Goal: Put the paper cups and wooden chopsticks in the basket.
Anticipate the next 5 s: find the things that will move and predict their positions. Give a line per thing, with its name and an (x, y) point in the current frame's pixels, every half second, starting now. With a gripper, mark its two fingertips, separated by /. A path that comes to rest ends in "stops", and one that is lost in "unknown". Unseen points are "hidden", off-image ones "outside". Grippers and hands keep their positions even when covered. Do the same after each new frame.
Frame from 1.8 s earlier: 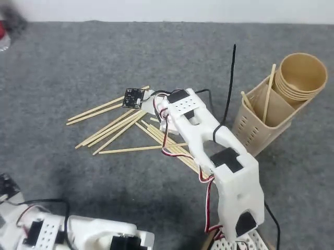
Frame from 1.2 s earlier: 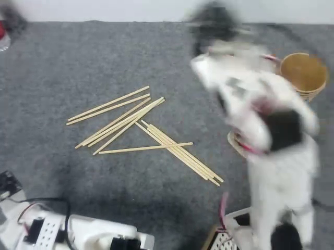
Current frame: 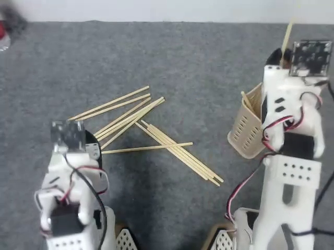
wooden chopstick: (282, 56) (267, 96) (266, 97) (266, 97) (266, 97) (266, 97) (266, 97) (266, 97) (266, 97) hidden (266, 97)
wooden chopstick: (146, 148) (146, 148) (146, 148) (146, 148) (146, 148) (147, 149) (170, 129) (226, 79) (283, 28) (281, 39) (267, 80)
wooden chopstick: (177, 149) (177, 149) (177, 149) (177, 149) (180, 148) (184, 147) (203, 129) (244, 84) (284, 40) (276, 65) (267, 90)
wooden chopstick: (183, 157) (183, 157) (183, 157) (183, 157) (182, 156) (179, 155) (177, 155) stops
left gripper: (78, 131)/(85, 130) (72, 137)/(78, 136) (70, 147)/(75, 146) (80, 147)/(84, 147) (84, 147)/(88, 147) stops
right gripper: (279, 48)/(288, 49) (228, 68)/(255, 63) (163, 131)/(173, 120) (159, 146)/(169, 134) (158, 152)/(165, 140) (158, 151)/(163, 143) (178, 130)/(182, 125) (228, 80)/(235, 78) (278, 30)/(287, 31) (272, 53)/(281, 54) (248, 80)/(272, 79)

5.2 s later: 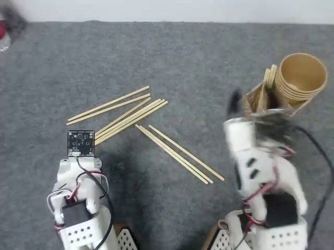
wooden chopstick: (186, 153) (186, 153) (186, 153) (186, 153) (184, 152) (190, 143) (230, 97) (263, 62) (265, 75) (267, 88) (268, 96)
wooden chopstick: (176, 154) (176, 154) (176, 154) (176, 154) (176, 154) (183, 145) (224, 100) (258, 66) (261, 77) (264, 88) (266, 95)
right gripper: (237, 90)/(269, 87) (174, 143)/(191, 131) (164, 145)/(178, 135) (160, 148)/(172, 138) (161, 147)/(170, 139) (171, 137)/(177, 132) (216, 102)/(226, 98) (248, 75)/(262, 72) (228, 82)/(246, 77) (207, 89)/(230, 83) (187, 96)/(210, 89)

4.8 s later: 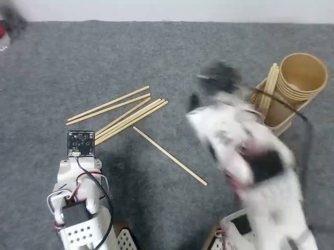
beige plastic basket: (269, 118) (269, 118) (269, 118) (269, 118) (269, 118) (269, 118) (269, 118) (269, 118) (269, 118) (264, 120) (258, 123)
stack of brown paper cups: (301, 79) (301, 79) (301, 79) (301, 79) (301, 79) (301, 79) (301, 79) (301, 79) (301, 79) (295, 87) (288, 98)
wooden chopstick: (266, 97) (266, 97) (266, 97) (266, 97) hidden (266, 97) hidden (266, 97) (266, 97) (259, 100) (251, 102)
wooden chopstick: (264, 97) (264, 97) (264, 97) (264, 97) hidden (264, 97) hidden (264, 97) (264, 97) (257, 99) (249, 102)
wooden chopstick: (265, 98) (265, 98) (265, 98) (265, 98) hidden (265, 98) hidden (265, 98) (265, 98) (259, 101) (251, 103)
wooden chopstick: (268, 96) (268, 96) (268, 96) (268, 96) hidden (268, 96) hidden (268, 96) (268, 96) (261, 99) (253, 102)
wooden chopstick: (266, 95) (266, 95) (266, 95) (266, 95) hidden (266, 95) hidden (266, 95) (266, 95) (253, 100) (237, 106)
wooden chopstick: (170, 156) (164, 142) (159, 128) (172, 104) (248, 53) (270, 62) (283, 52) (267, 88) (262, 97) (249, 101) (232, 106)
left gripper: (85, 147)/(90, 147) (81, 147)/(85, 147) (77, 148)/(81, 147) (73, 148)/(78, 147) (73, 148)/(78, 147) (74, 148)/(79, 147) (75, 147)/(80, 147) (65, 146)/(89, 143) (55, 123)/(86, 123) (57, 111)/(86, 110) (62, 104)/(88, 101)
right gripper: (194, 94)/(220, 86) (176, 100)/(195, 93) (159, 105)/(170, 100) (164, 99)/(169, 96) (245, 61)/(253, 59) (264, 70)/(273, 70) (278, 51)/(286, 51) (271, 65)/(302, 66) (249, 100)/(285, 97) (246, 108)/(277, 106) (247, 110)/(274, 107)

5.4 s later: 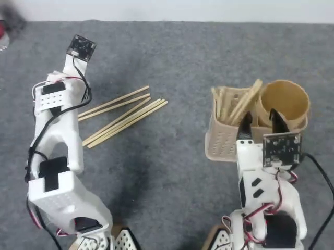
wooden chopstick: (224, 110) (226, 107) (228, 104) stops
wooden chopstick: (109, 104) (109, 104) (109, 105) (120, 116) (138, 133) (140, 140) (140, 140) (140, 140) (140, 140) (139, 140) (135, 140)
wooden chopstick: (108, 109) (108, 110) (108, 110) (117, 120) (133, 137) (131, 144) (131, 144) (131, 144) (131, 144) (132, 144) (135, 144)
wooden chopstick: (113, 123) (113, 123) (113, 123) (120, 130) (130, 141) (133, 146) stops
wooden chopstick: (122, 122) (122, 122) (122, 122) (125, 129) (130, 142) (129, 149) stops
wooden chopstick: (126, 123) (126, 123) (126, 123) (130, 130) (136, 141) (138, 146) stops
wooden chopstick: (128, 125) (128, 125) (128, 125) (132, 131) (139, 142) (141, 147) stops
left gripper: (67, 98)/(89, 94) (77, 100)/(87, 103) (87, 102)/(84, 112) (108, 112)/(102, 124) (136, 127)/(133, 139) (128, 102)/(124, 117) (32, 79)/(55, 82) (5, 154)/(23, 144) (13, 173)/(30, 162) (19, 185)/(34, 173) (19, 184)/(35, 172)
right gripper: (249, 111)/(272, 109) (253, 114)/(279, 111) (258, 118)/(285, 114) (259, 119)/(286, 115) (257, 119)/(284, 114) (257, 119)/(284, 114) (214, 106)/(236, 95) (149, 128)/(159, 114) (149, 139)/(154, 124) (149, 146)/(150, 131) (150, 147)/(150, 134)

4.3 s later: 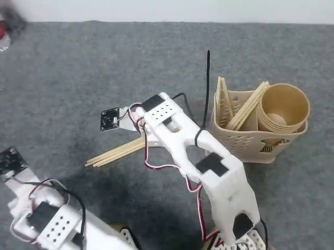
wooden chopstick: (140, 140) (136, 140) (133, 140) (131, 140) (131, 140) (128, 134) (124, 128) (118, 105) (117, 79) (154, 37) (222, 48)
wooden chopstick: (131, 144) (134, 144) (137, 143) (138, 143) (138, 144) (134, 137) (130, 130) (125, 108) (123, 84) (159, 43) (221, 58)
wooden chopstick: (133, 146) (134, 146) (135, 145) (136, 146) (136, 146) (135, 138) (134, 130) (132, 109) (136, 111) (166, 161) (166, 161)
right gripper: (149, 145)/(150, 130) (149, 146)/(150, 133) (150, 147)/(149, 135) (150, 147)/(149, 136) (150, 145)/(150, 137) (148, 139)/(148, 132) (146, 132)/(146, 126) (143, 115)/(145, 108) (144, 97)/(148, 91) (177, 63)/(184, 58) (220, 76)/(230, 75)

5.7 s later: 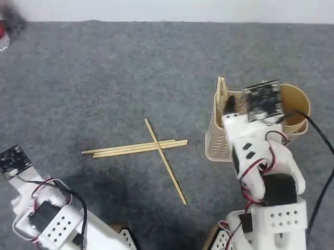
wooden chopstick: (165, 161) (165, 161) (165, 161) (166, 163) (168, 149) (207, 102) (253, 59) (239, 94) (227, 123) (226, 124) (225, 126)
left gripper: (20, 183)/(35, 171) (15, 190)/(30, 178) (10, 198)/(24, 184) (8, 201)/(22, 186) stops
right gripper: (232, 96)/(258, 92) (195, 113)/(216, 107) (159, 130)/(175, 121) (144, 139)/(154, 132) (143, 128)/(149, 123) (185, 80)/(193, 76) (242, 32)/(257, 27) (242, 51)/(269, 44) (236, 72)/(269, 63) (202, 102)/(224, 91) (169, 132)/(179, 118)

